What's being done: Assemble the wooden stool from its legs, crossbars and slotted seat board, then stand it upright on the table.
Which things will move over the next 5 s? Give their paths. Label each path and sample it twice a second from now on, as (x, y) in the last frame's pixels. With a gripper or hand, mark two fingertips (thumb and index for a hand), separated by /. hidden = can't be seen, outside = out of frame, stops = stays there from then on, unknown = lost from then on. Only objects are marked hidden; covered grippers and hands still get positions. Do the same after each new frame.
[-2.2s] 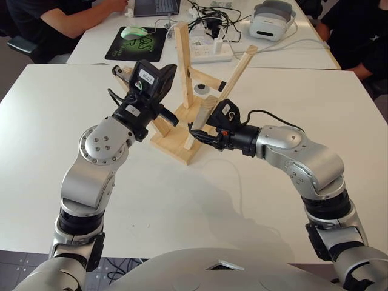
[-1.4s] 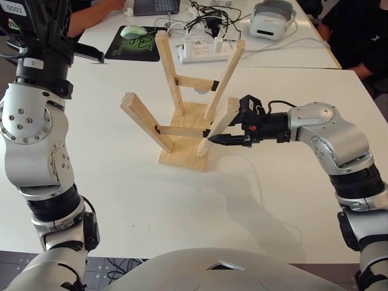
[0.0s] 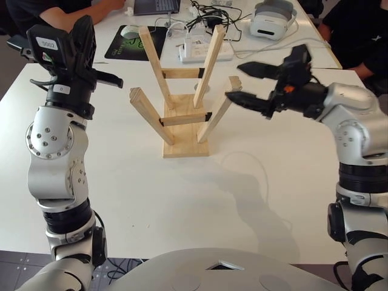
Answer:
wooden stool: (184, 104) (184, 104) (184, 104) (175, 105) (167, 106) (171, 111) (175, 112) (176, 112) (176, 112) (180, 111) (183, 110)
left gripper: (87, 16)/(90, 18) (91, 87)/(94, 89) (97, 76)/(99, 78) (123, 83)/(126, 85) (150, 90)/(152, 92) (199, 81)/(202, 84) (187, 16)/(190, 18) (137, 45)/(141, 47) (97, 91)/(100, 93) (111, 97)/(114, 99) (125, 103)/(129, 105)
right gripper: (225, 93)/(237, 67) (275, 99)/(291, 101) (267, 79)/(270, 77) (246, 92)/(249, 90) (225, 106)/(227, 103) (219, 101)/(221, 98) (226, 102)/(228, 100) (238, 102)/(241, 99) (248, 100)/(250, 98) (241, 102)/(244, 100) (235, 104)/(238, 101)
hand on the right: outside outside outside outside outside (332, 39)/(326, 40) outside outside (383, 28)/(370, 23) (375, 27)/(360, 28) (367, 27)/(350, 33)

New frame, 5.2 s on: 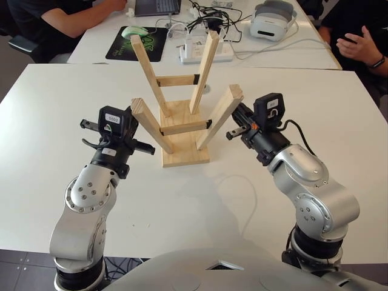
left gripper: (131, 105)/(135, 108) (103, 101)/(106, 102) (142, 112)/(145, 114) (125, 102)/(128, 104) (109, 92)/(112, 94) (106, 89)/(109, 90) (113, 90)/(116, 91) (120, 90)/(123, 92) (121, 91)/(124, 92) (117, 113)/(120, 114) (107, 117)/(110, 119)
right gripper: (232, 105)/(235, 102) (265, 99)/(268, 98) (226, 118)/(229, 115) (233, 69)/(236, 67) (239, 20)/(243, 19) (239, 4)/(243, 4) (235, 11)/(238, 10) (231, 18)/(234, 16) (218, 46)/(221, 44) (240, 80)/(242, 77) (283, 100)/(285, 98)
hand on the right: (364, 27)/(346, 35) outside (331, 42)/(336, 55) (341, 24)/(339, 33) (351, 7)/(342, 11) outside outside outside outside outside outside

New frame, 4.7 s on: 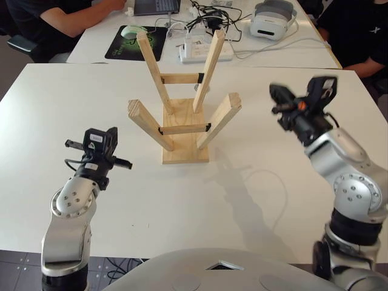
wooden stool: (184, 109) (184, 109) (181, 110) (184, 111) (191, 110) (194, 110) stops
left gripper: (114, 127)/(117, 129) (102, 110)/(105, 112) (91, 121)/(94, 122) (92, 111)/(95, 112) (100, 87)/(103, 89) (122, 36)/(125, 38) (155, 31)/(157, 34) (186, 73)/(186, 76) (155, 12)/(158, 15) (168, 56)/(169, 59) (136, 0)/(139, 2)
right gripper: (270, 87)/(272, 84) (291, 109)/(294, 107) (288, 110)/(291, 109) (287, 96)/(290, 94) (288, 71)/(291, 69) (272, 35)/(276, 33) (260, 32)/(264, 29) (259, 56)/(263, 53) (259, 60)/(262, 58) (265, 47)/(269, 45) (279, 8)/(283, 8)
hand on the right: outside outside outside outside (316, 33)/(303, 39) outside outside (310, 44)/(298, 50) (308, 42)/(296, 49) (312, 42)/(300, 49) outside

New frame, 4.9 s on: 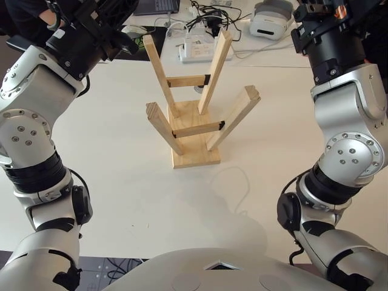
wooden stool: (195, 111) (193, 112) (193, 111) (193, 111) (188, 112) (171, 113) (162, 112) (160, 112) (160, 112) (162, 111) (171, 115)
left gripper: (137, 0)/(139, 2) (133, 0)/(136, 2) (133, 8)/(135, 11) (129, 16)/(131, 19) (108, 18)/(110, 21) (73, 3)/(76, 5) (57, 0)/(60, 2) (66, 85)/(75, 93) (101, 122)/(110, 133) (114, 127)/(122, 139) (125, 126)/(131, 138)
right gripper: (293, 0)/(298, 0) (221, 42)/(224, 39) (239, 19)/(242, 18) (248, 20)/(251, 20) (214, 107)/(216, 104) (147, 138)/(148, 135) (198, 163)/(199, 160) (221, 146)/(227, 136) (204, 129)/(214, 115) (196, 128)/(205, 117) (202, 136)/(211, 125)
hand on the right: outside (311, 39)/(299, 45) outside outside (310, 40)/(299, 47) (311, 41)/(300, 47) (309, 40)/(297, 47) (312, 41)/(301, 48) (312, 40)/(300, 47) (312, 40)/(300, 47) (318, 42)/(306, 50)

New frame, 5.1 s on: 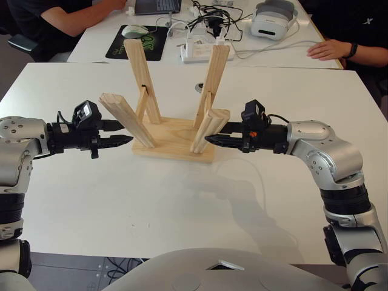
wooden stool: (173, 116) (174, 143) (176, 164) (176, 164) (176, 164) (176, 165) (178, 171) (179, 176) (181, 175) (182, 153) (180, 145)
left gripper: (128, 126)/(133, 138) (127, 184)/(128, 201) (123, 228)/(123, 250) (112, 212)/(114, 242) (105, 197)/(110, 216) (126, 196)/(127, 202) (127, 202)/(128, 207) (128, 208)/(128, 212) (127, 208)/(127, 212) (124, 187)/(124, 190) (117, 178)/(116, 181)
right gripper: (204, 138)/(212, 127) (215, 175)/(223, 159) (227, 206)/(234, 185) (241, 206)/(242, 183) (242, 192)/(241, 180) (229, 197)/(230, 192) (231, 205)/(232, 201) (233, 213)/(234, 209) (236, 214)/(237, 211) (240, 187)/(242, 184) (245, 172)/(248, 165)

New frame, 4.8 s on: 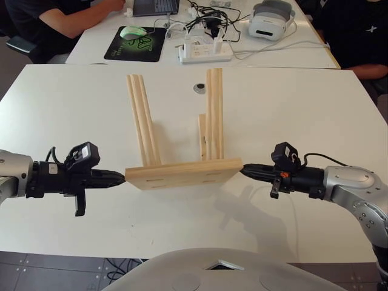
wooden stool: (180, 145) (180, 145) (180, 145) (180, 145) (180, 147) (180, 148) (183, 150) (182, 99) (183, 82) (185, 76) (187, 72)
left gripper: (125, 177)/(125, 180) (104, 179)/(104, 182) (117, 175)/(119, 187) (130, 171)/(134, 191) (135, 170)/(140, 190) (138, 169)/(145, 187) (129, 166)/(140, 183) (126, 98)/(133, 90) (102, 57)/(105, 50) (73, 29)/(71, 29) (50, 5)/(44, 12)
right gripper: (240, 171)/(242, 167) (252, 173)/(256, 161) (241, 180)/(247, 159) (231, 187)/(238, 157) (225, 187)/(234, 162) (221, 185)/(230, 168) (239, 180)/(246, 164) (244, 112)/(249, 115) (259, 66)/(265, 71) (277, 29)/(284, 32) (292, 0)/(300, 0)
hand on the left: (122, 0)/(125, 2) (122, 0)/(126, 2) (122, 2)/(126, 2) (121, 5)/(127, 1) (124, 4)/(129, 4) (127, 3)/(132, 8) (128, 3)/(133, 9) (125, 0)/(130, 3) outside outside outside

